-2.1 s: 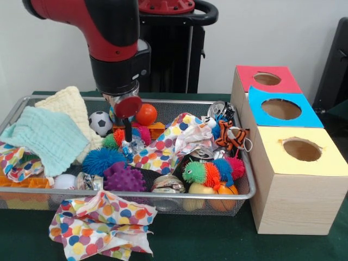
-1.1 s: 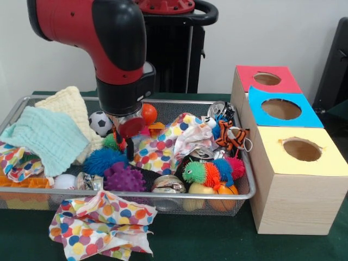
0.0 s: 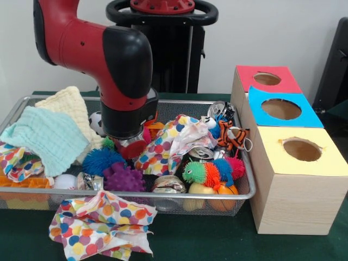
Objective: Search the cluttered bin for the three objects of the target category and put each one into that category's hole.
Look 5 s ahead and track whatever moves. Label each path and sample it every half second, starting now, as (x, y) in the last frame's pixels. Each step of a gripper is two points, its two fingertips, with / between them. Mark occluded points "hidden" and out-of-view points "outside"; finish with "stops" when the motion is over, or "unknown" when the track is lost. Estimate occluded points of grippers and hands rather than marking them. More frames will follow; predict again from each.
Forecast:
polka-dot crumpled paper: (175, 144) (178, 139) (185, 136) (179, 141) (174, 144) (172, 145) (172, 145) (172, 145) (174, 143) (177, 139) (177, 141)
gripper: (125, 172)/(116, 160) (131, 154)/(122, 141) (143, 135)/(135, 122) (134, 136)/(127, 122) (120, 151)/(116, 137) (125, 163)/(121, 149) (133, 167)/(129, 152) (146, 168)/(144, 153) (173, 162)/(170, 147) (181, 162)/(178, 148) (181, 154)/(181, 154)

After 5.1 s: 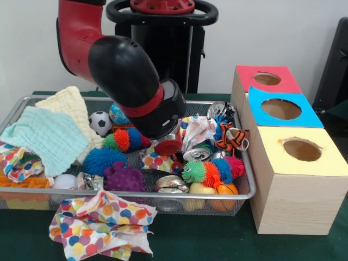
polka-dot crumpled paper: (177, 141) (169, 141) (139, 123) (97, 121) (77, 124) (67, 129) (63, 126) (57, 124) (49, 126) (50, 131) (64, 141)
crushed clear plastic bottle: (152, 159) hidden (136, 154) stops
mint green cloth: (46, 139) (46, 139) (46, 139) (42, 138) (33, 139) (28, 138) (25, 137) (21, 136) (16, 138) (18, 140) (24, 137)
gripper: (181, 155)/(181, 155) (168, 155)/(168, 155) (120, 137)/(120, 137) (72, 129)/(72, 129) (47, 130)/(47, 130) (40, 136)/(40, 136) (35, 143)/(32, 137) (29, 148)/(22, 134) (16, 147)/(11, 134) (13, 135)/(9, 122) (24, 132)/(22, 120)

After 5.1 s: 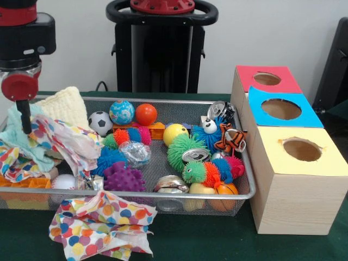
gripper: (27, 129)/(25, 117) (36, 107)/(33, 95) (37, 92)/(34, 81) (71, 95)/(65, 84) (113, 110)/(106, 99) (117, 137)/(109, 126) (128, 156)/(120, 145) (129, 160)/(121, 148) (125, 162)/(119, 150) (120, 167)/(115, 155) (121, 165)/(118, 153)

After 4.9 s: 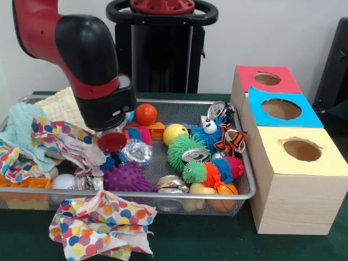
polka-dot crumpled paper: (70, 143) (74, 145) (72, 145) (69, 146) (64, 149) (62, 151) (63, 151) (66, 146) stops
crushed clear plastic bottle: (136, 152) (143, 148) (144, 145) (139, 148) (149, 151) (153, 152) (155, 146) (160, 136) (155, 136) (152, 141) (154, 151)
purple knobby ball: (127, 182) (135, 176) (135, 176) (133, 177) (130, 181) stops
gripper: (120, 169)/(116, 157) (128, 157)/(126, 145) (133, 149)/(131, 136) (126, 155)/(125, 142) (133, 164)/(133, 150) (139, 169)/(141, 155) (148, 170)/(149, 155) (161, 157)/(160, 142) (155, 150)/(152, 136) (144, 147)/(140, 133) (132, 144)/(128, 131)

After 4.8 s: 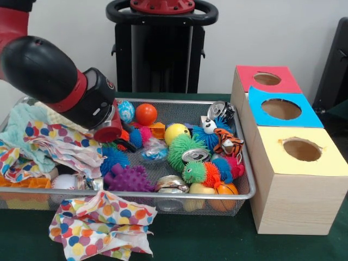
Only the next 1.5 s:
gripper: (133, 145)/(129, 131) (126, 141)/(122, 127) (127, 147)/(123, 134) (127, 167)/(124, 154)

